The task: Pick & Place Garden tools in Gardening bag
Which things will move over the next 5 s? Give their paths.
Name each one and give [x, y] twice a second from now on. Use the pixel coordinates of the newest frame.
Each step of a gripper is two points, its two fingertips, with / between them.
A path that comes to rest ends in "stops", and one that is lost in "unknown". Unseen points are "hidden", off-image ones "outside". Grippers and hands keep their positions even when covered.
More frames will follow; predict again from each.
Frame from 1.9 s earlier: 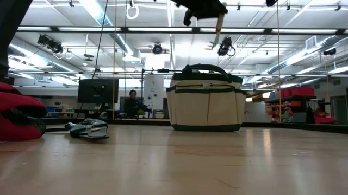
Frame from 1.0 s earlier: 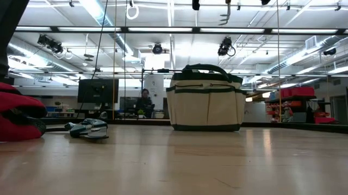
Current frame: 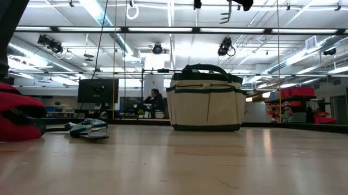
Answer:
wooden-handled hand rake: [228, 2] [227, 2] [228, 4] [228, 6] [226, 25] [230, 47] [227, 57] [227, 62] [227, 67] [235, 76] hidden
robot's right gripper: outside outside outside outside [220, 17]/[220, 19] [224, 42]/[225, 44] [223, 46]/[223, 48] [216, 56]/[217, 57] [216, 60]/[217, 61] [216, 60]/[217, 66] [215, 49]/[216, 57]

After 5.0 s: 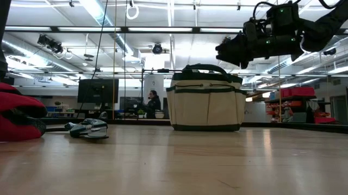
robot's left gripper: outside outside outside [161, 1]/outside [155, 40]/[152, 38] [134, 71]/[125, 72] [116, 87]/[95, 90] [109, 98]/[85, 102] [110, 110]/[87, 116] [107, 122]/[84, 129] [100, 128]/[84, 132]
robot's right gripper: [215, 49]/[216, 57] [218, 44]/[218, 52] [219, 45]/[218, 52] [220, 44]/[218, 51] [228, 24]/[224, 33] [233, 15]/[227, 26] [232, 24]/[227, 34] [233, 25]/[227, 35] [233, 26]/[227, 35] stops

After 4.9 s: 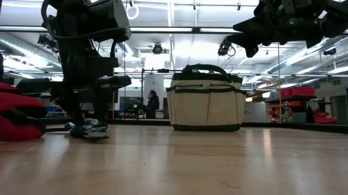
green pruning shears: [88, 129] [88, 129] [88, 128] [93, 122] [103, 100] [126, 47] [141, 15] [159, 2] hidden hidden hidden
robot's left gripper: [101, 127]/[83, 132] [99, 128]/[91, 130] [98, 128]/[92, 129] [98, 128]/[92, 129] [108, 106]/[102, 107] [119, 68]/[114, 67] [134, 45]/[129, 43] [167, 14]/[165, 11] outside outside outside
robot's right gripper: [233, 28]/[227, 38] [233, 29]/[228, 38] [233, 29]/[228, 39] [233, 29]/[228, 39] [233, 29]/[228, 39] [233, 29]/[228, 39] [233, 28]/[228, 38] [233, 28]/[228, 38] [230, 20]/[226, 28] outside/[224, 3] outside

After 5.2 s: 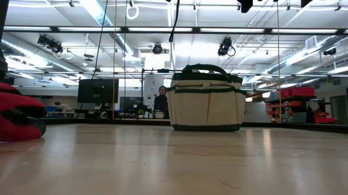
robot's left gripper: outside outside outside outside outside outside outside outside [183, 9]/[182, 10] [192, 26]/[190, 28] [194, 25]/[192, 28]
robot's right gripper: outside outside outside outside outside outside outside outside outside outside/[213, 3] [200, 3]/[202, 24]

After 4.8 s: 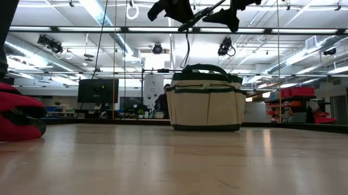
green pruning shears: [202, 15] [200, 20] [201, 17] [202, 18] [203, 23] [204, 28] [204, 30] [204, 26] [204, 25] [204, 26] [203, 31]
robot's left gripper: [194, 23]/[192, 25] [194, 25]/[192, 27] [196, 23]/[194, 25] [196, 23]/[193, 25] [196, 23]/[193, 25] [196, 22]/[193, 25] [196, 22]/[193, 25] [196, 19]/[189, 27] [191, 20]/[184, 29] [183, 18]/[178, 26] [174, 12]/[171, 18]
robot's right gripper: outside/[204, 19] [199, 7]/[201, 25] [198, 10]/[199, 24] [194, 11]/[195, 25] [195, 16]/[196, 24] [195, 19]/[196, 24] [195, 20]/[196, 24] [195, 16]/[195, 20] stops

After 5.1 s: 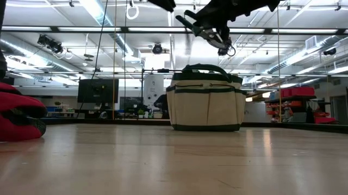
green pruning shears: [202, 31] [202, 34] [209, 23] [216, 25] [218, 33] [217, 41] [216, 46] [213, 54] [211, 59] hidden hidden
robot's left gripper: [174, 7]/[172, 12] outside outside outside outside outside outside [152, 12]/[152, 12] stops
robot's right gripper: [195, 18]/[195, 22] [195, 20]/[195, 23] [205, 8]/[205, 10] [214, 10]/[214, 12] [216, 18]/[217, 20] [216, 27]/[217, 29] [215, 31]/[216, 33] [212, 38]/[213, 39] [210, 44]/[211, 45] [210, 45]/[212, 46] [210, 45]/[215, 51]

